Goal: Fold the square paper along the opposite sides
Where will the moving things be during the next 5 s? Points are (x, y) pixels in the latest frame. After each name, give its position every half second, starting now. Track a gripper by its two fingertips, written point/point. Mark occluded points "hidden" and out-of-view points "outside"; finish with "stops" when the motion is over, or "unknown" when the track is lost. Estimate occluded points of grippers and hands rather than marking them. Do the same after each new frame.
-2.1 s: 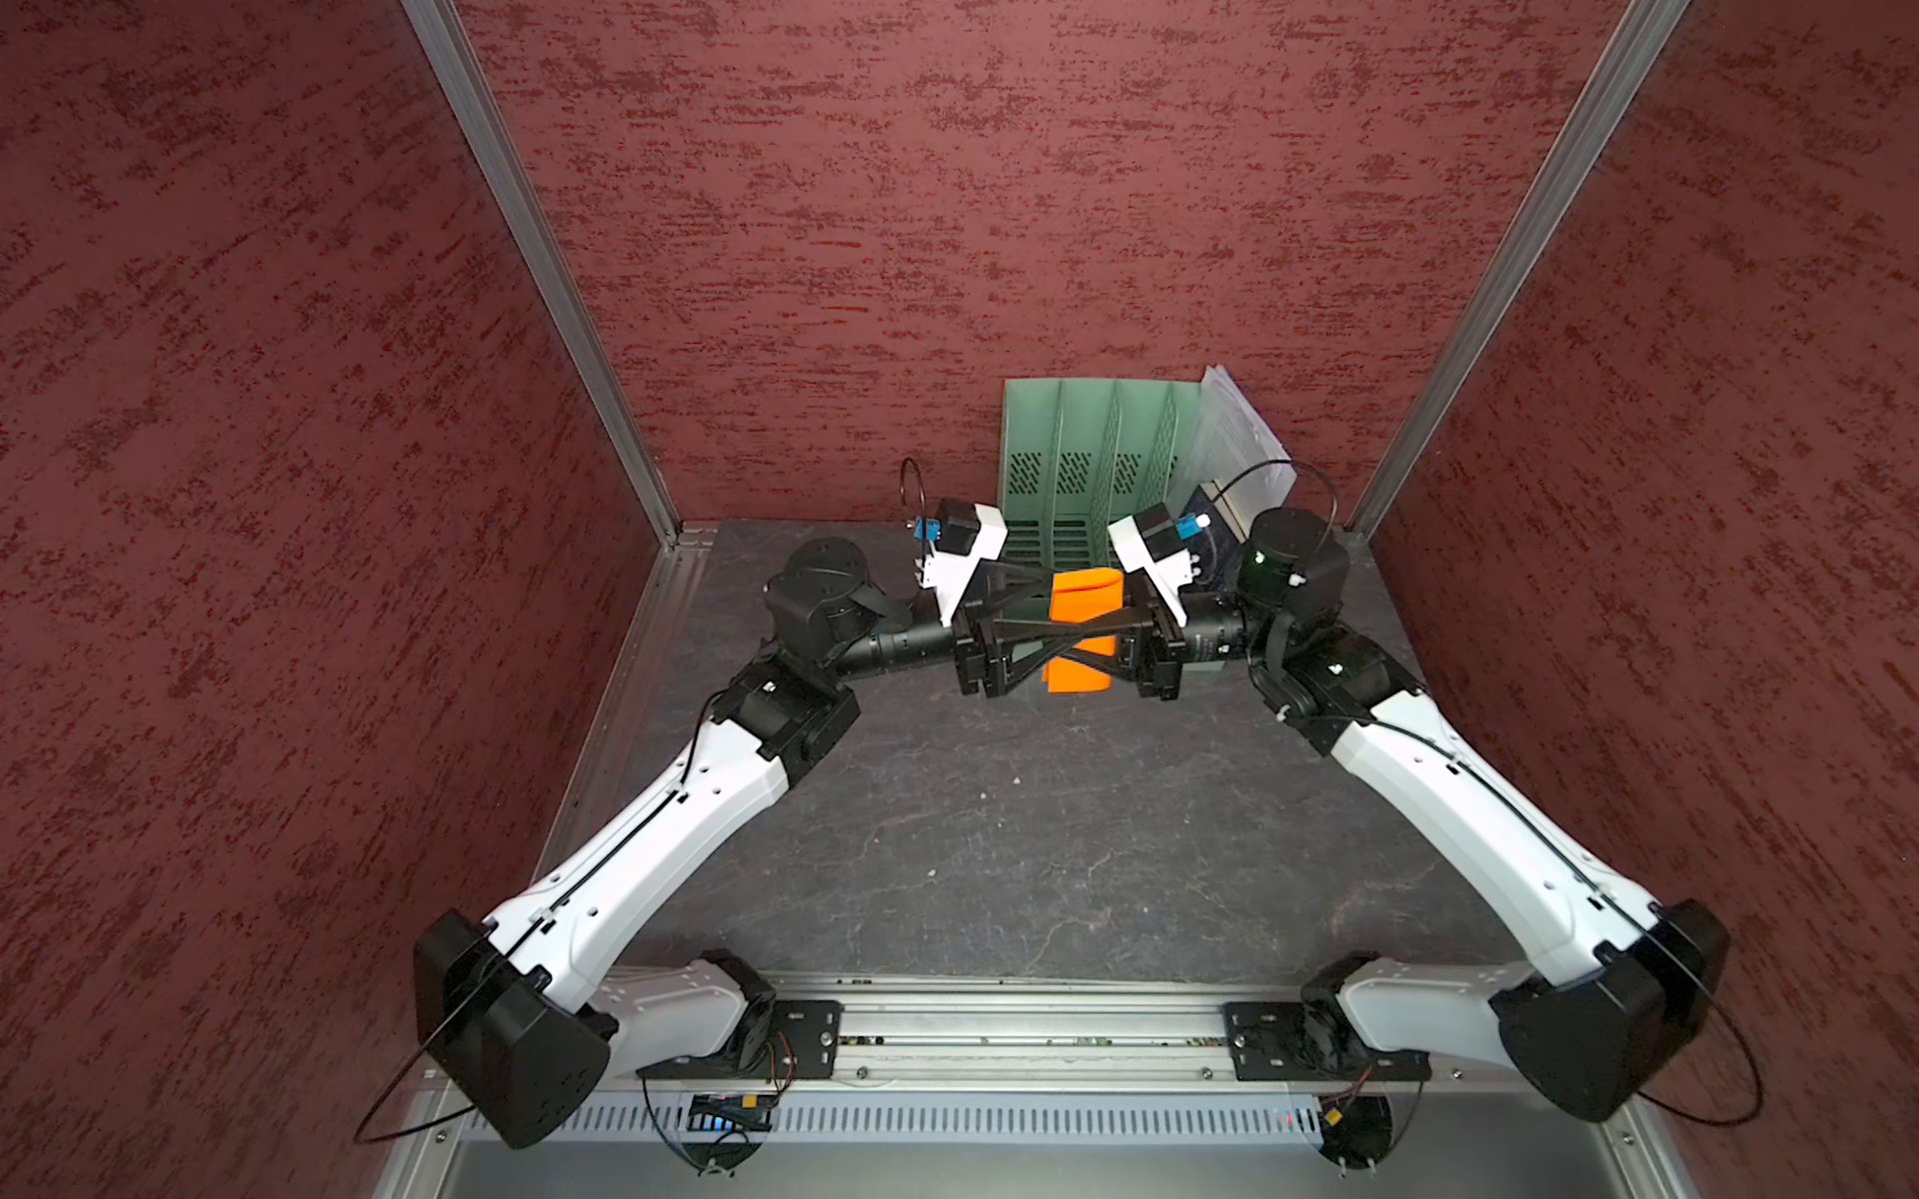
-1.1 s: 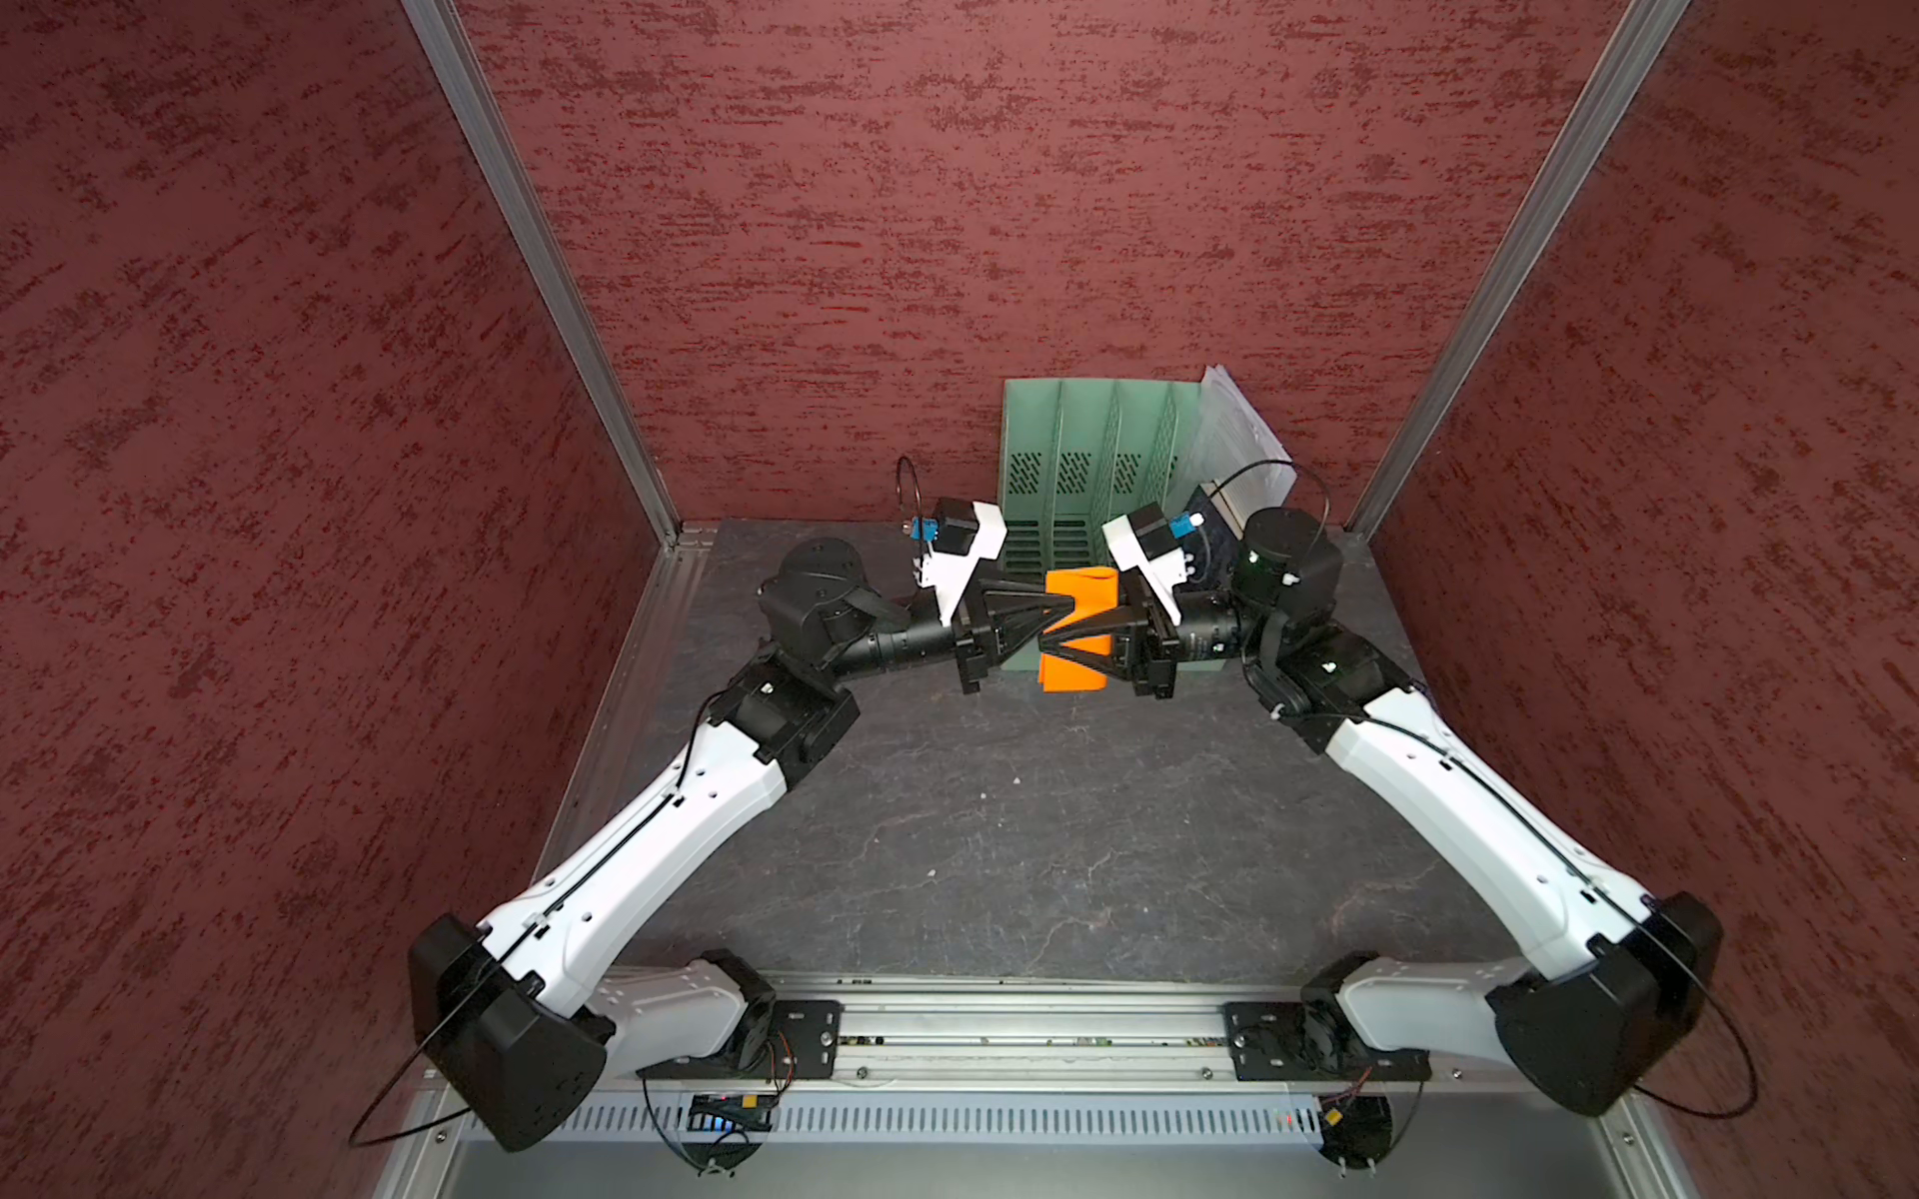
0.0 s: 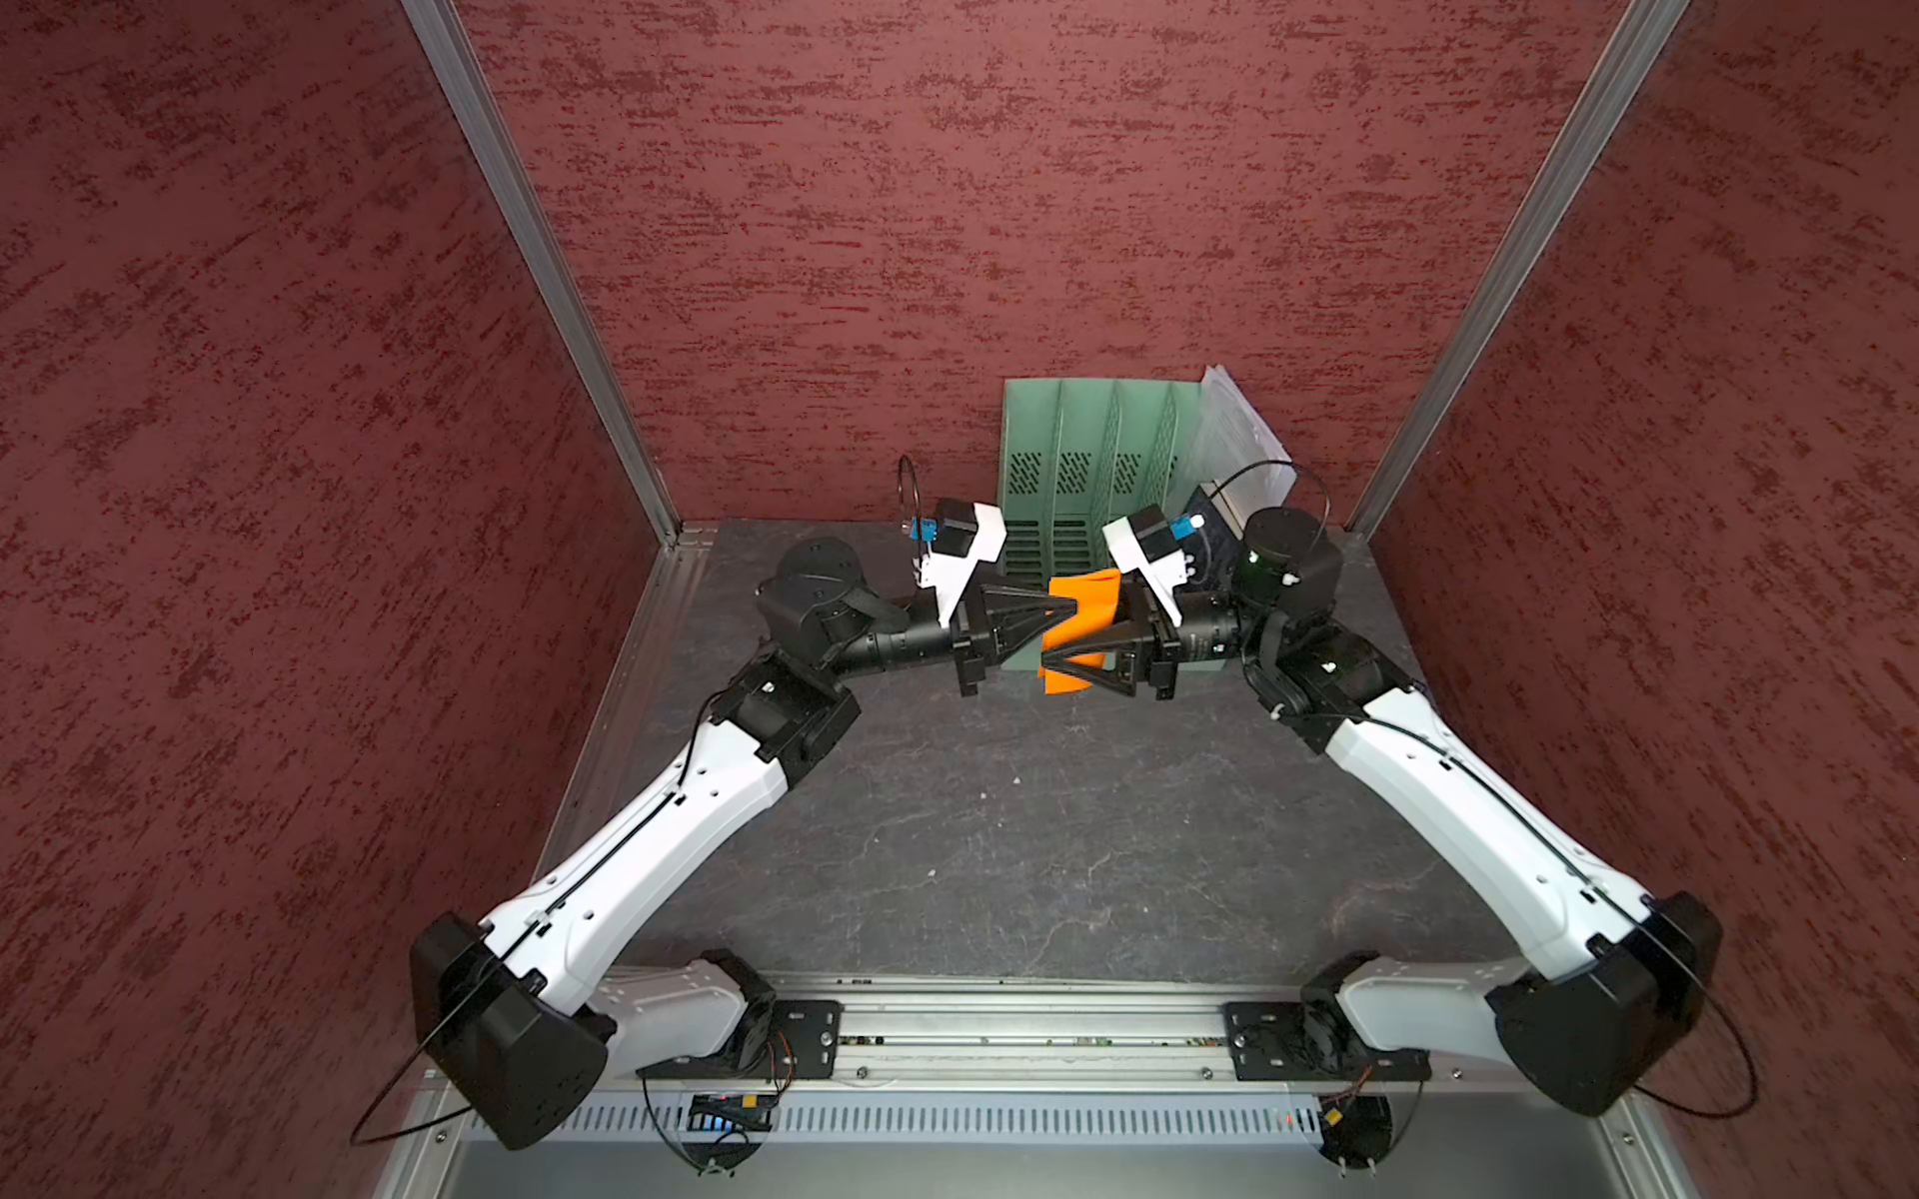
orange paper: (1079, 632) (1046, 644) (1035, 683) (1032, 689) (1034, 689) (1031, 692) stops
robot's left gripper: (1074, 603)/(1074, 604) (1048, 616)/(1048, 617) (1042, 656)/(1042, 657) stops
robot's right gripper: (1042, 658)/(1036, 625) (1072, 670)/(1075, 608) (1076, 672)/(1078, 636) (1069, 682)/(1072, 647) (1070, 682)/(1073, 647) (1065, 682)/(1067, 648) (1061, 680)/(1064, 647) (1066, 680)/(1069, 647) (1065, 680)/(1068, 647) (1057, 682)/(1059, 656) (1053, 679)/(1054, 663)

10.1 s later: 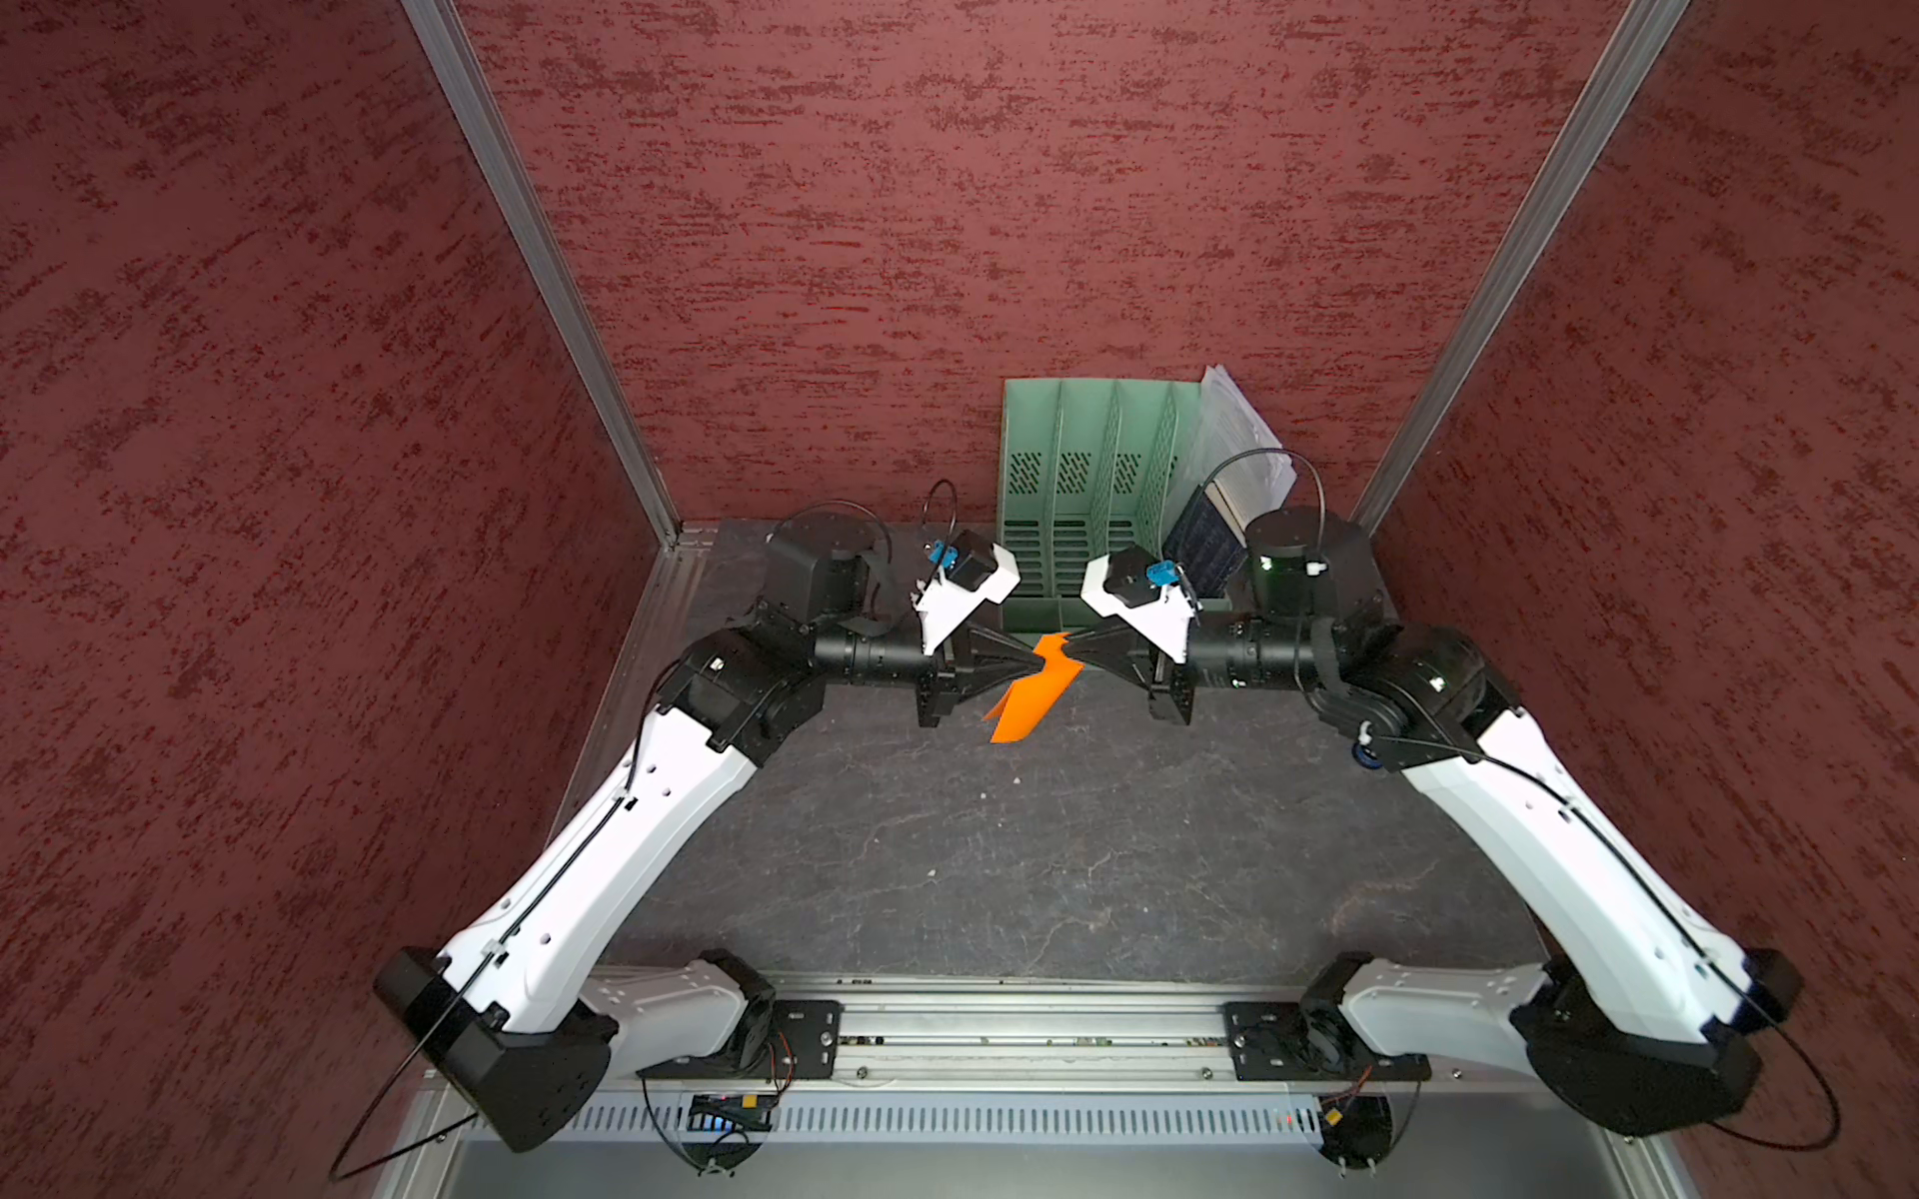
orange paper: (1035, 686) (1035, 686) (1035, 686) (1035, 679) (1035, 664) (1041, 655) stops
robot's left gripper: (1041, 660)/(1042, 664) (1042, 661)/(1042, 662) (1042, 661)/(1042, 662) (1035, 657)/(1036, 658) (1031, 639)/(1031, 640) (1027, 624)/(1027, 625) (1040, 630)/(1040, 631) stops
robot's right gripper: (1066, 647)/(1066, 645) (1066, 647)/(1066, 644) (1066, 647)/(1066, 644) (1057, 678)/(1077, 603) (1071, 682)/(1101, 582) (1083, 688)/(1101, 591) (1075, 637)/(1079, 600) (1079, 617)/(1080, 612) stops

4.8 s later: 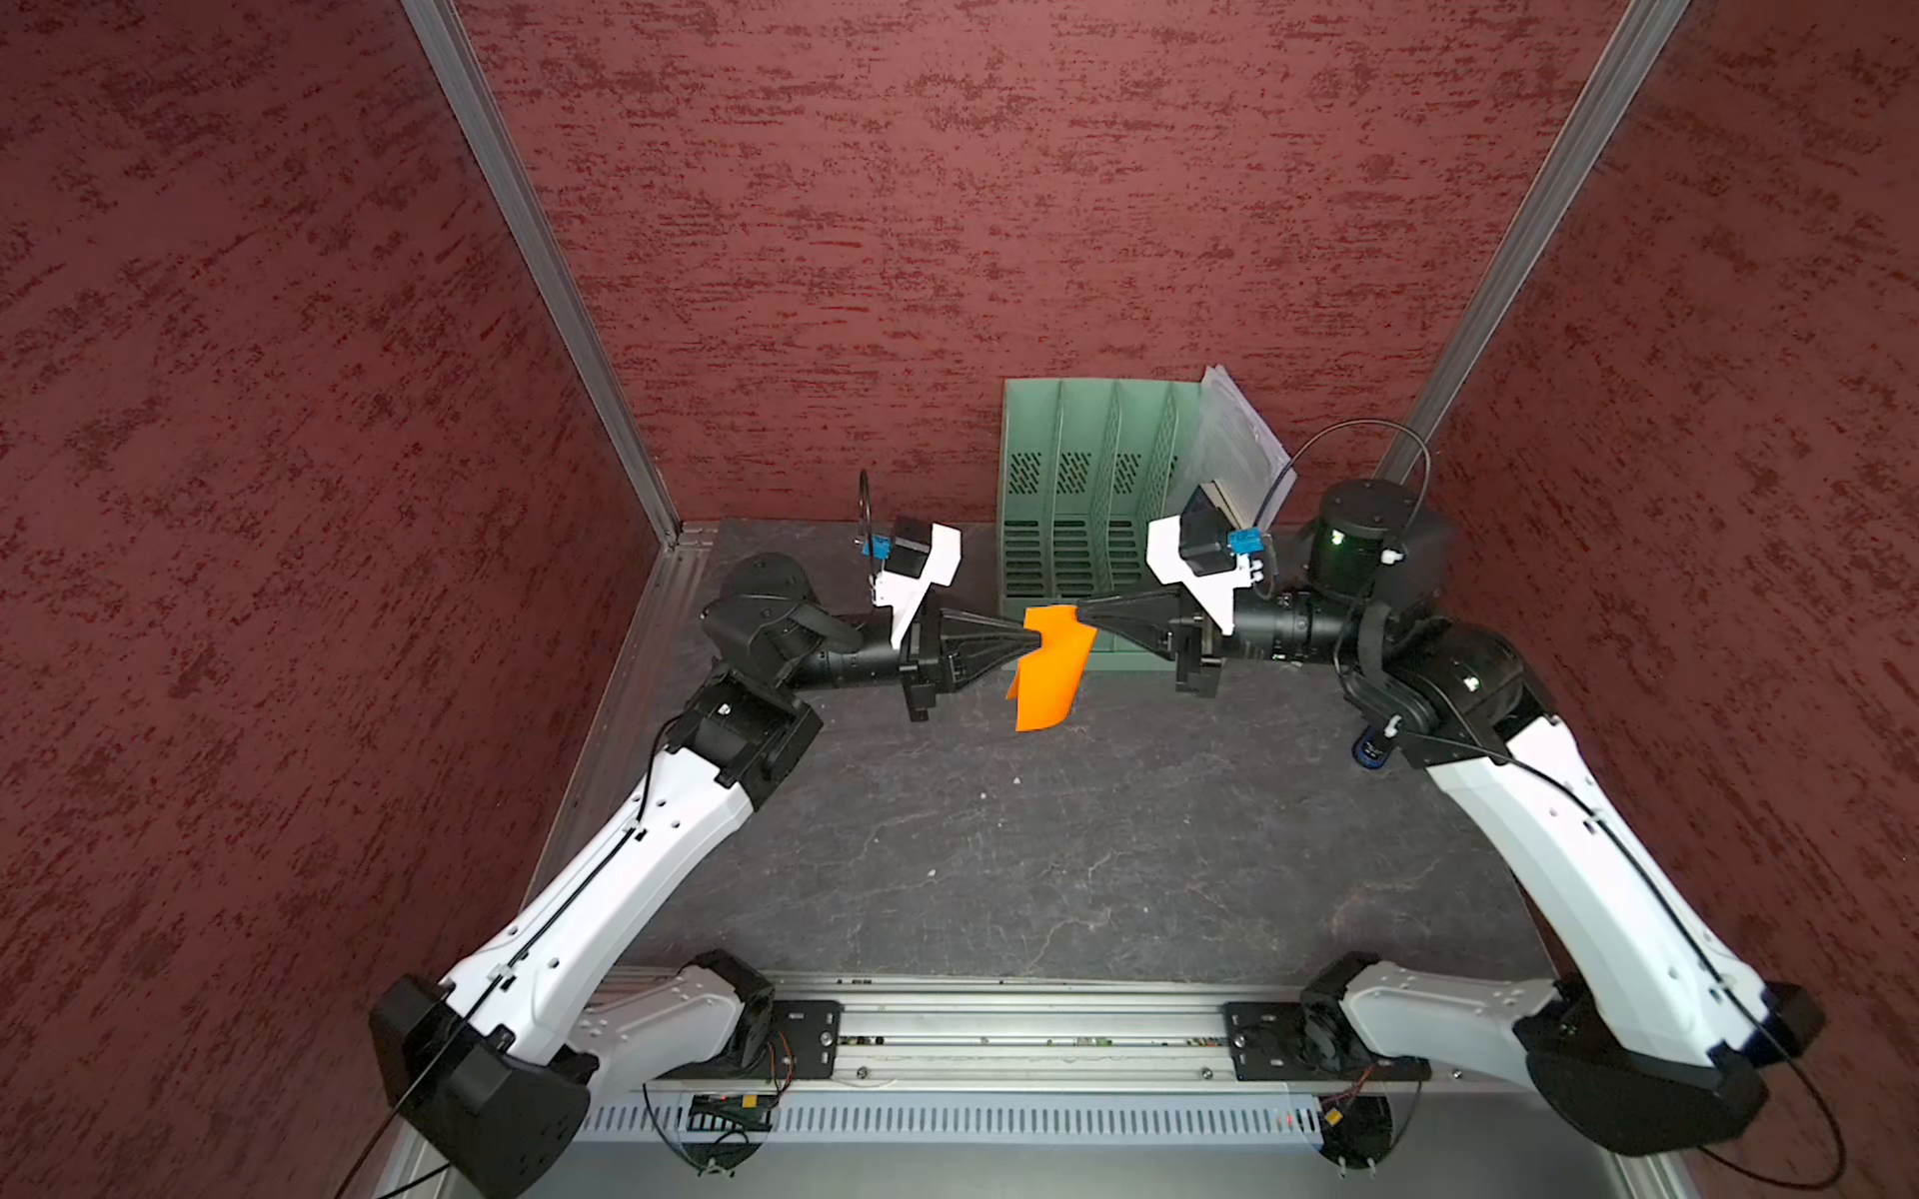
robot's right gripper: (1080, 608)/(1080, 607) (1073, 646)/(1079, 593) (1078, 652)/(1079, 618) (1085, 648)/(1084, 635) (1086, 658)/(1084, 626) (1081, 646)/(1080, 635) stops

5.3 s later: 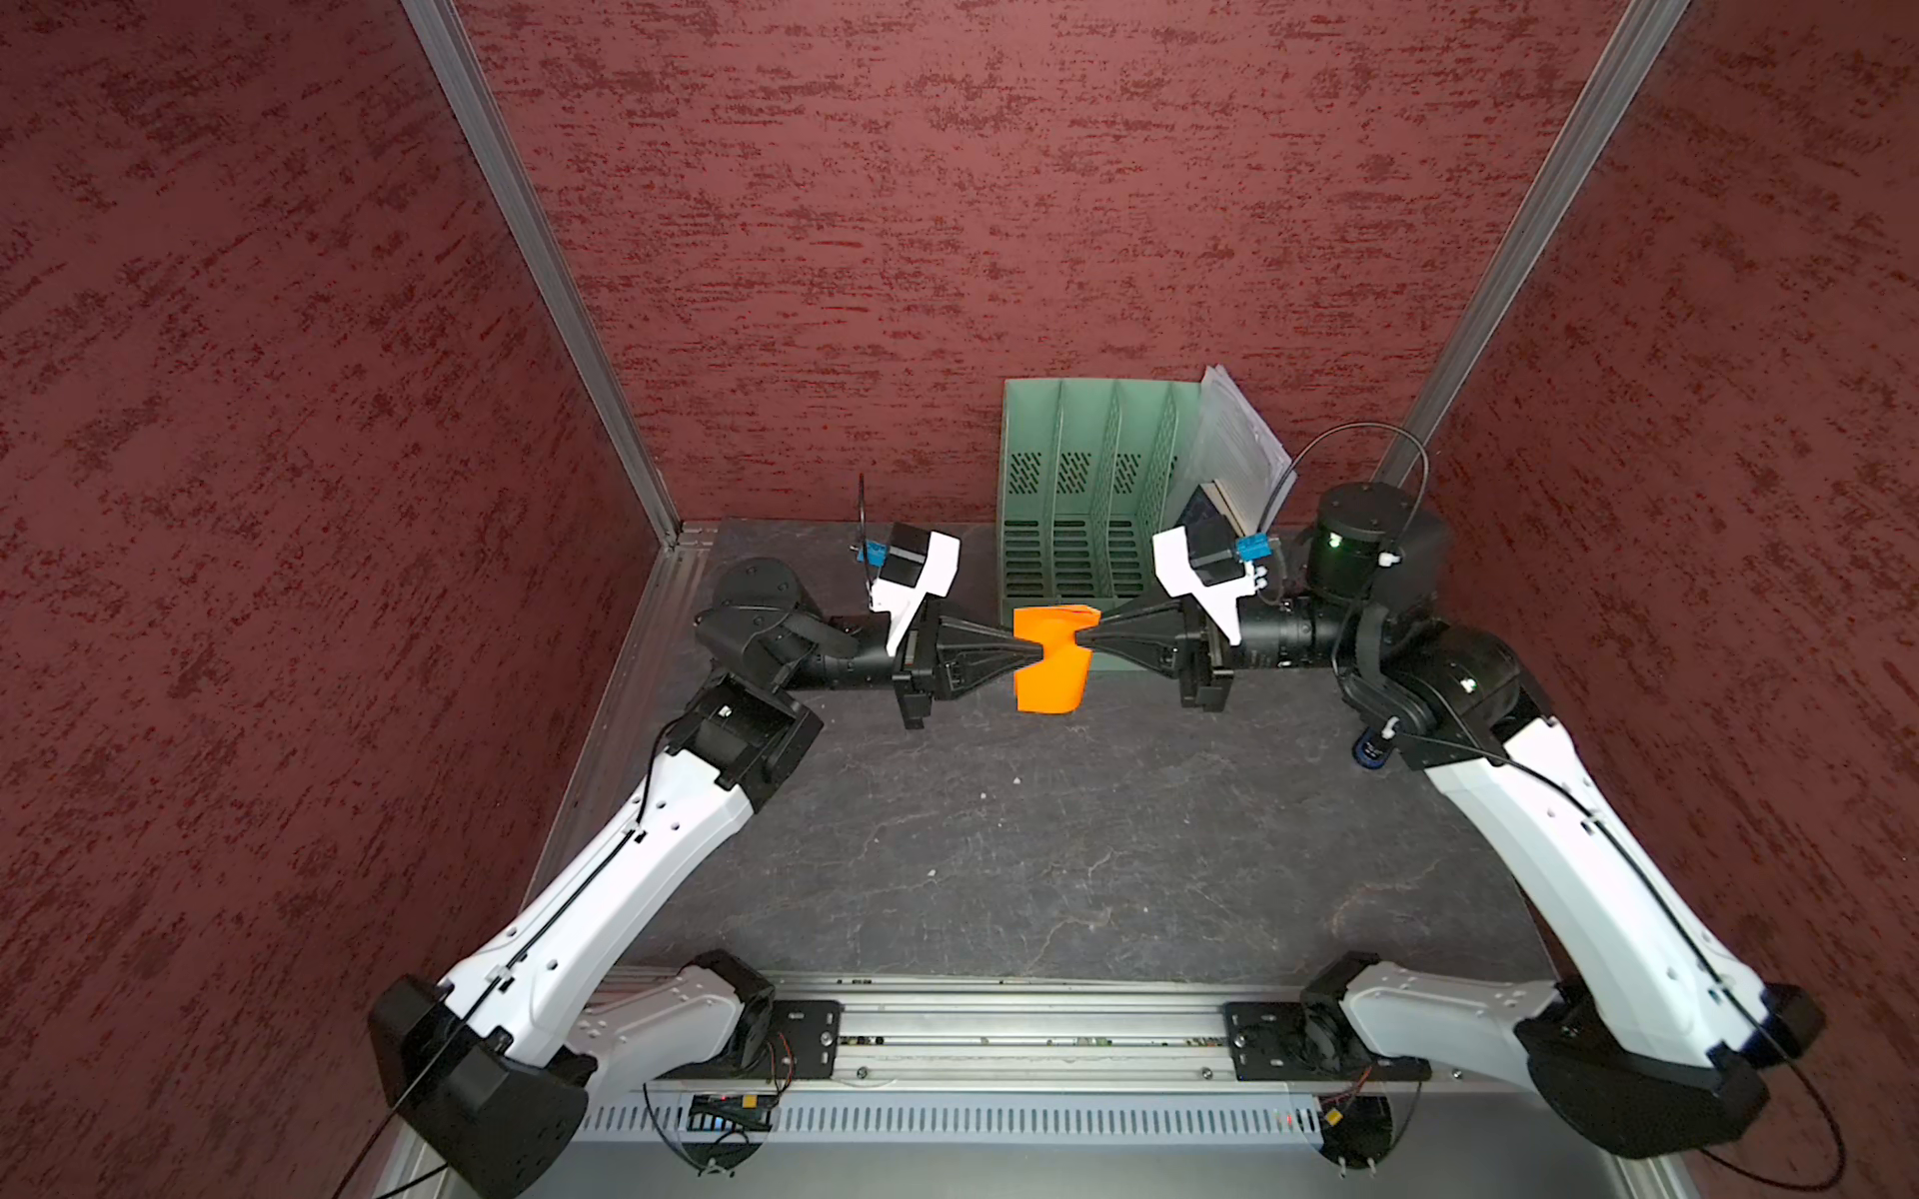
orange paper: (1052, 656) (1050, 650) (1047, 643) (1048, 634) (1048, 624) (1046, 620) (1044, 617) (1039, 611) (1036, 609) (1036, 615) (1030, 679)
robot's left gripper: (1041, 649)/(1041, 649) (1035, 652)/(1035, 653) (1035, 649)/(1035, 650) (1036, 627)/(1036, 628) (1035, 621)/(1035, 621) (1034, 616)/(1034, 617) (1029, 612)/(1029, 612) (1025, 611)/(1025, 612) (1025, 611)/(1025, 611) (1020, 606)/(1020, 607) (1019, 679)/(1019, 679)
robot's right gripper: (1078, 632)/(1078, 629) (1079, 657)/(1079, 609) (1079, 647)/(1079, 630) (1080, 653)/(1079, 633) (1080, 653)/(1079, 636) (1080, 657)/(1078, 632) (1078, 652)/(1077, 638) (1073, 646)/(1073, 644) (1074, 660)/(1071, 631) (1113, 701)/(1120, 590) (1067, 629)/(1107, 546)

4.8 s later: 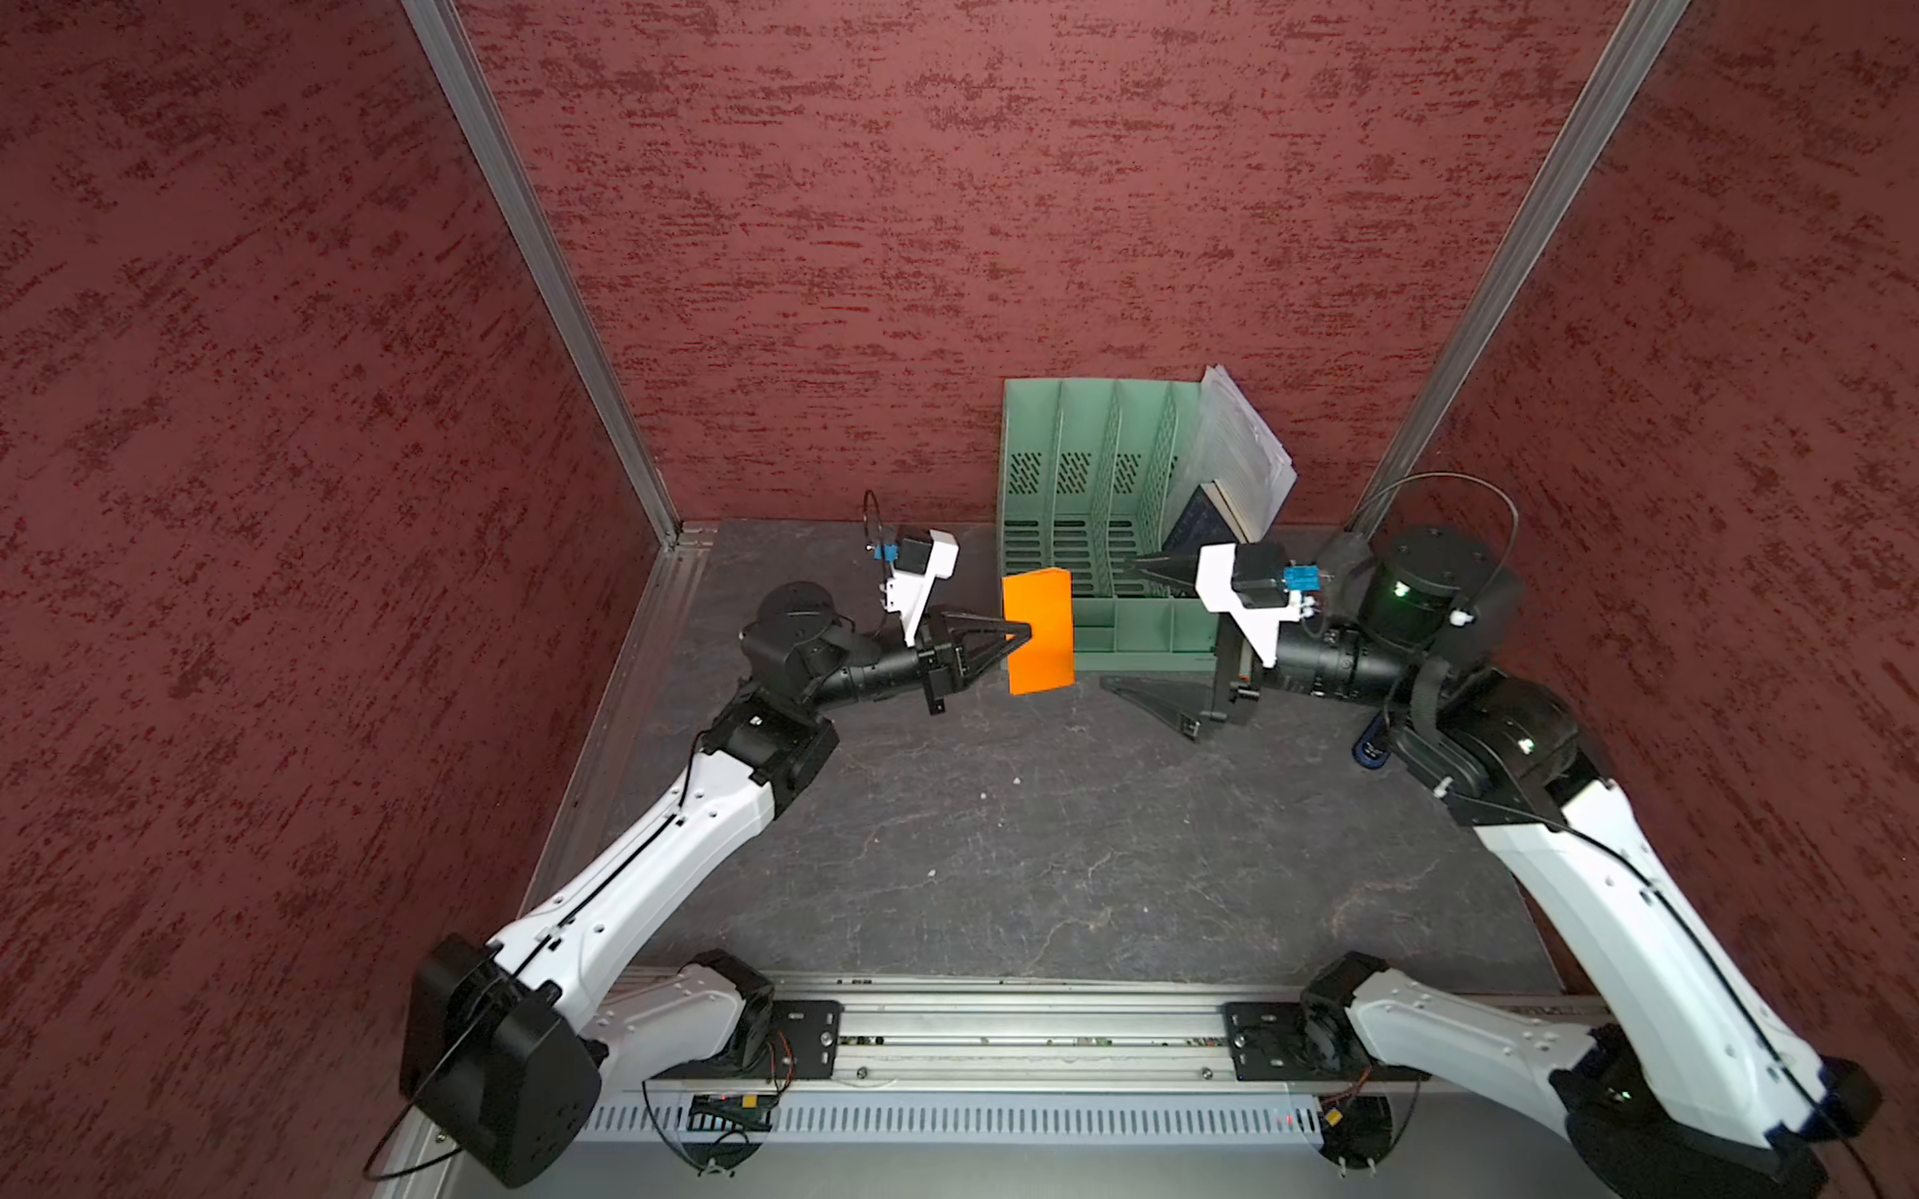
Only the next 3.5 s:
orange paper: (1037, 629) (1019, 752) (1016, 779) stops
robot's left gripper: (1028, 630)/(1028, 630) (1013, 749)/(1014, 749) (1009, 777)/(1024, 761) (954, 768)/(1010, 750) (840, 701)/(919, 695) (716, 713)/(793, 694) (730, 663)/(803, 653) (752, 671)/(823, 669)
robot's right gripper: (1101, 675)/(1125, 566) (1063, 636)/(1120, 593) (1089, 666)/(1151, 637) (1083, 668)/(1146, 639) (1170, 644)/(1247, 633) (1219, 678)/(1292, 682) (1234, 663)/(1305, 671) (1234, 662)/(1304, 671)

